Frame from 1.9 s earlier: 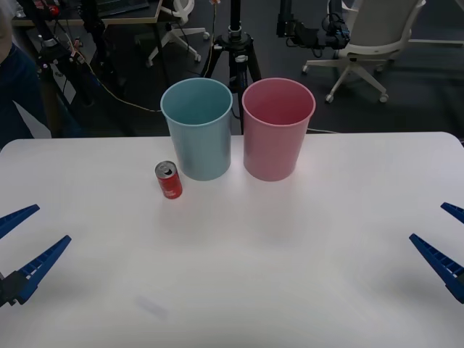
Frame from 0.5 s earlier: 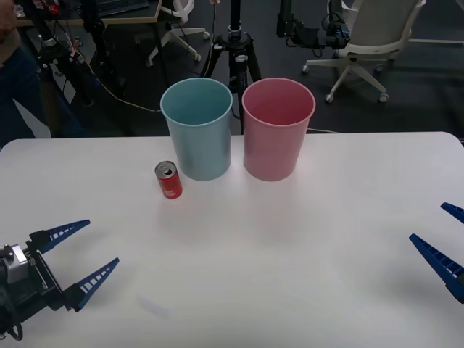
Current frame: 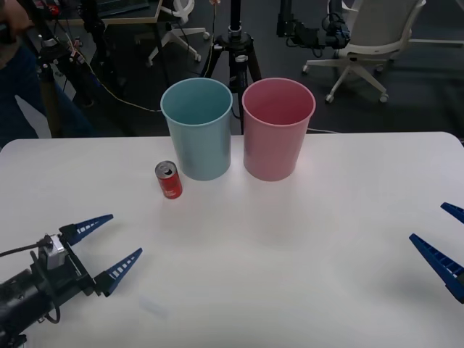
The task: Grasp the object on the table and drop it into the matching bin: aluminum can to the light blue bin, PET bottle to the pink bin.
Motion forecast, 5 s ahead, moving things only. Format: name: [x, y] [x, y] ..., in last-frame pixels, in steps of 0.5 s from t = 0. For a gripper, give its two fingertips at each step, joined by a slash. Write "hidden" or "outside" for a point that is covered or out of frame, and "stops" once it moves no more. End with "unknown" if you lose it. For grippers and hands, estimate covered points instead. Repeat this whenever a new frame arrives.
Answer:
red aluminum can: [169, 180] [169, 180] [169, 180] [169, 180] [169, 180] [169, 180] [169, 180] [170, 181] [156, 183] [138, 189] [128, 178]
robot's left gripper: [138, 250]/[111, 218] [155, 226]/[128, 200] [168, 202]/[139, 181] [180, 195]/[150, 175] [182, 184]/[152, 168] [185, 178]/[153, 164] [183, 174]/[165, 167] [179, 172]/[177, 171] [167, 170]/[165, 169] [146, 181]/[144, 180] [140, 170]/[138, 169]

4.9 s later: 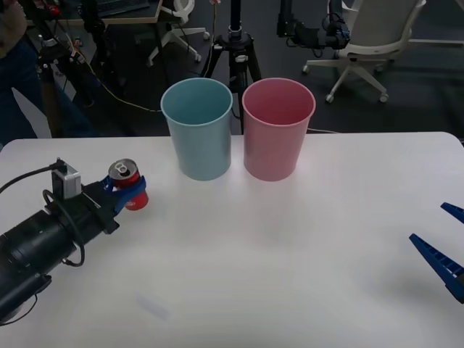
red aluminum can: [128, 184] [125, 140] [136, 102] [160, 71] [181, 55] [191, 58] [195, 59] hidden hidden hidden hidden
robot's left gripper: [141, 174]/[139, 173] [134, 138]/[132, 137] [150, 86]/[147, 84] [175, 54]/[173, 53] [197, 43]/[195, 41] [205, 49]/[203, 48] [207, 51]/[203, 49] [223, 58]/[193, 43] [228, 60]/[195, 43] [213, 71]/[182, 49] [180, 89]/[153, 64]

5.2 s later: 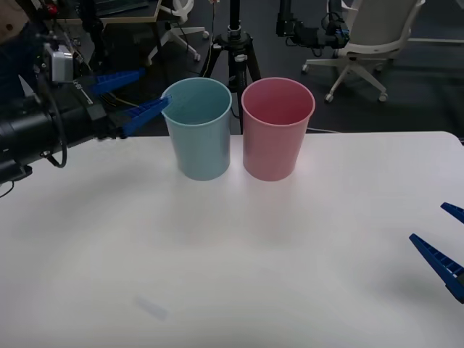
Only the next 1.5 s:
robot's left gripper: [164, 101]/[138, 77] [137, 139]/[114, 114] [121, 176]/[94, 150] [102, 215]/[74, 188]

